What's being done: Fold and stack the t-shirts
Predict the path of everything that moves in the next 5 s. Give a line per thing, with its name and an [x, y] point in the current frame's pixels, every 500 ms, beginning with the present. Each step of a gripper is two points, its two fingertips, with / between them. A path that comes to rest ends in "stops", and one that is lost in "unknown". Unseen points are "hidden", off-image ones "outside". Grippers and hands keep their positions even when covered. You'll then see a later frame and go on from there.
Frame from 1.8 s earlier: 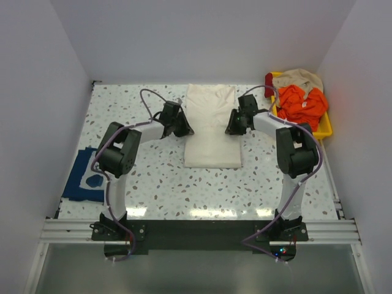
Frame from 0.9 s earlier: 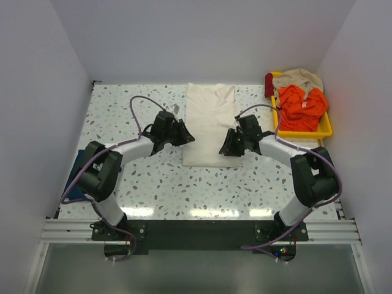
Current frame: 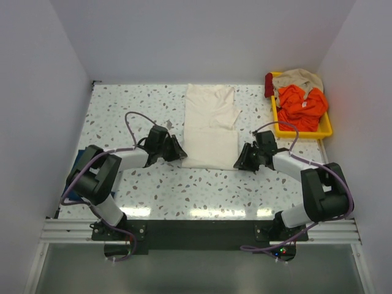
cream t-shirt: [211, 127] [211, 127] [211, 128] [212, 136] [213, 154] stops
robot's left gripper: [184, 156]/[187, 155] [177, 157]/[185, 154] [182, 165]/[185, 164] [183, 170]/[183, 170] [180, 193]/[180, 193] [180, 161]/[188, 158] [195, 113]/[198, 112] [190, 110]/[192, 109] [189, 109]/[193, 108] [186, 98]/[193, 95] [183, 93]/[191, 90]
robot's right gripper: [234, 166]/[239, 168] [235, 167]/[239, 169] [235, 167]/[238, 169] [238, 174]/[238, 174] [241, 198]/[241, 198] [238, 168]/[245, 171] [224, 116]/[225, 116] [223, 113]/[224, 114] [229, 109]/[233, 111] [242, 132]/[247, 135] [241, 133]/[245, 135]

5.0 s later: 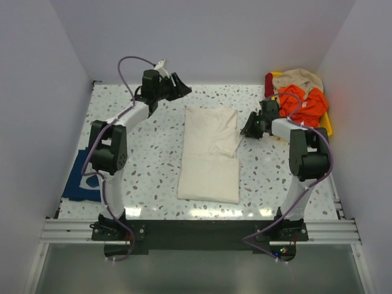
robot's left gripper: [183, 92]/[191, 89] [181, 101]/[188, 98] [182, 104]/[189, 100] [181, 108]/[188, 105] [178, 115]/[185, 112] [175, 123]/[182, 120] [178, 126]/[185, 123] [186, 136]/[193, 133] [200, 142]/[206, 139] [212, 131]/[217, 129] [214, 131]/[219, 128]
robot's right gripper: [241, 133]/[245, 135] [242, 133]/[244, 134] [243, 134]/[243, 134] [241, 130]/[241, 130] [215, 128]/[215, 128] [199, 135]/[199, 135] [195, 130]/[198, 131] [210, 127]/[215, 128] [222, 147]/[222, 147] [222, 155]/[222, 156] [222, 156]/[222, 156]

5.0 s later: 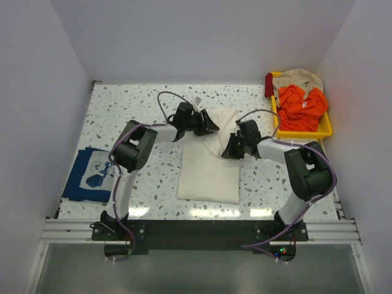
cream t-shirt: [210, 156] [211, 156] [211, 156] [211, 156] [211, 156] [211, 156] [211, 156] [211, 156] [210, 154] [210, 144] [209, 130]
robot's left gripper: [214, 131]/[219, 128] [216, 120]/[223, 118] [186, 134]/[193, 132] [170, 185]/[177, 183] [171, 196]/[178, 195] [175, 197]/[182, 196] [179, 197]/[183, 196] [181, 198]/[181, 198] [180, 191]/[180, 191] [190, 152]/[191, 152] [195, 106]/[195, 105]
robot's right gripper: [222, 156]/[222, 156] [223, 149]/[227, 150] [235, 163]/[242, 165] [239, 197]/[246, 200] [238, 203]/[244, 206] [236, 202]/[241, 205] [234, 200]/[238, 203] [237, 201]/[237, 201] [240, 191]/[240, 191] [229, 157]/[229, 157] [226, 116]/[226, 116]

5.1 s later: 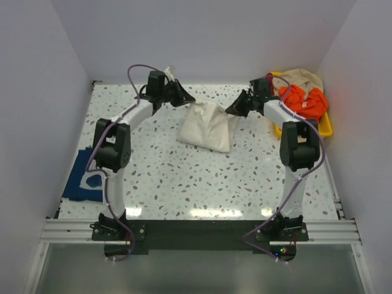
cream t-shirt: [208, 126] [211, 120] [210, 120] [207, 146] [208, 163] [208, 163] [208, 163] [207, 162] [207, 161] [207, 159] [208, 155]
robot's left gripper: [195, 99]/[195, 99] [186, 99]/[189, 96] [187, 117]/[192, 112] [185, 146]/[187, 145] [178, 153]/[182, 151] [183, 139]/[187, 138] [184, 142]/[190, 141] [188, 140]/[192, 139] [191, 139]/[191, 139] [184, 127]/[184, 127] [176, 120]/[185, 116]
robot's right gripper: [226, 111]/[226, 111] [232, 108]/[232, 108] [228, 112]/[228, 112] [227, 136]/[227, 136] [229, 146]/[236, 150] [233, 146]/[240, 147] [229, 153]/[237, 154] [228, 153]/[235, 153] [231, 150]/[231, 150] [236, 138]/[236, 138] [237, 130]/[246, 133]

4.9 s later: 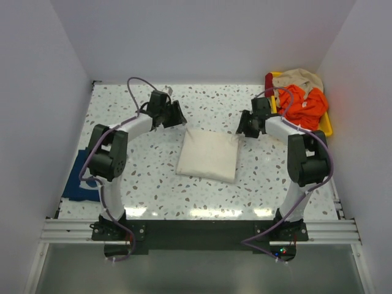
cream t-shirt: [208, 155] [208, 155] [208, 157] [210, 157] [209, 157] [209, 157] [207, 151] [206, 149] [209, 149] [184, 141] [145, 139]
robot's left gripper: [178, 124]/[186, 121] [197, 125]/[197, 125] [212, 175]/[212, 175] [214, 165]/[215, 165] [188, 143]/[194, 142] [178, 153]/[190, 149] [178, 155]/[190, 150] [172, 153]/[183, 148] [187, 148]/[187, 148] [168, 136]/[168, 136] [115, 128]/[115, 128]
robot's right gripper: [237, 132]/[244, 135] [225, 132]/[230, 133] [230, 151]/[234, 152] [228, 142]/[233, 144] [227, 175]/[230, 175] [233, 173]/[235, 173] [232, 160]/[234, 161] [231, 155]/[232, 156] [231, 154]/[234, 155] [233, 138]/[242, 141] [232, 139]/[240, 142]

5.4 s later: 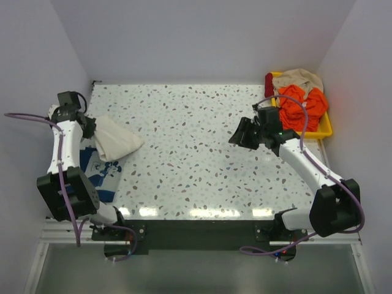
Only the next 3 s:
cream t-shirt: [115, 140] [109, 142] [105, 144] [102, 147] [97, 165] [94, 169] [92, 168]
robot's left gripper: [94, 132]/[94, 131] [86, 132]/[86, 132] [83, 132]/[83, 132] [79, 134]/[79, 134] [76, 164]/[82, 145] [75, 169]/[84, 146] [131, 150]/[147, 136]
robot's right gripper: [230, 141]/[238, 144] [228, 142]/[237, 145] [229, 142]/[237, 145] [230, 144]/[239, 147] [231, 151]/[239, 153] [230, 155]/[239, 157] [227, 153]/[244, 156]

